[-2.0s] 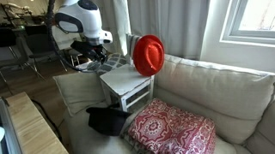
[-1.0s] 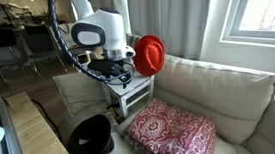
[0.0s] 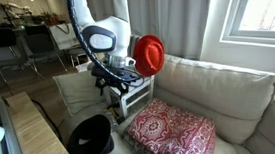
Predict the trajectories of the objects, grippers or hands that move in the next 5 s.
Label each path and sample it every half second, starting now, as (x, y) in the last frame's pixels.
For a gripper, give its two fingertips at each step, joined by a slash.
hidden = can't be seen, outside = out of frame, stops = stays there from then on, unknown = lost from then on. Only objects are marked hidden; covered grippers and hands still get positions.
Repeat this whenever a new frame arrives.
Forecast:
black hat: (92, 137) (92, 137) (92, 137) (93, 137) (93, 137) (93, 136) (95, 135) (97, 134) (100, 131) (107, 118) (114, 104)
gripper: (121, 98)/(103, 95) (108, 117)/(90, 114) (110, 122)/(97, 121) (107, 123)/(105, 123) (101, 114)/(101, 114) (112, 114)/(103, 113) (121, 119)/(104, 119) (121, 124)/(112, 125) (119, 124)/(119, 124) (116, 110)/(115, 110) (119, 88)/(118, 88)

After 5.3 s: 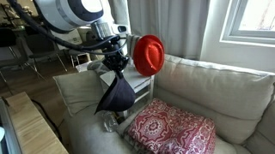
black hat: (117, 97) (117, 75) (117, 64) (116, 54) (113, 44) (111, 40) (109, 39) (104, 29) (103, 23) (106, 27) (108, 37)
gripper: (122, 78)/(121, 78) (118, 58)/(117, 58) (112, 56)/(112, 56) (114, 40)/(113, 41) (112, 30)/(111, 30) (112, 24)/(112, 25) (108, 22)/(108, 23) (100, 13)/(100, 13) (98, 5)/(98, 5) (100, 2)/(100, 2) (94, 30)/(94, 30)

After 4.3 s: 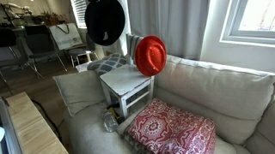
black hat: (105, 22) (107, 32) (109, 43) (106, 54) (111, 51) (115, 56) (115, 61) (114, 64) (114, 63) (115, 63) (118, 64)
gripper: (100, 2)/(101, 3) (93, 19)/(93, 19) (102, 29)/(102, 29) (99, 40)/(100, 41) (105, 37)/(105, 37) (109, 43)/(109, 44) (110, 55)/(110, 56) (110, 69)/(111, 69) (111, 73)/(111, 73) (115, 71)/(115, 72) (118, 71)/(118, 71)

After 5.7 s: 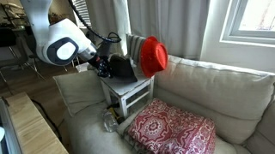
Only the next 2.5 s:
black hat: (121, 71) (121, 76) stops
gripper: (112, 73)/(111, 77) (102, 67)/(99, 74) (104, 56)/(99, 63) (98, 32)/(92, 38) (92, 9)/(85, 13) (89, 0)/(82, 2)

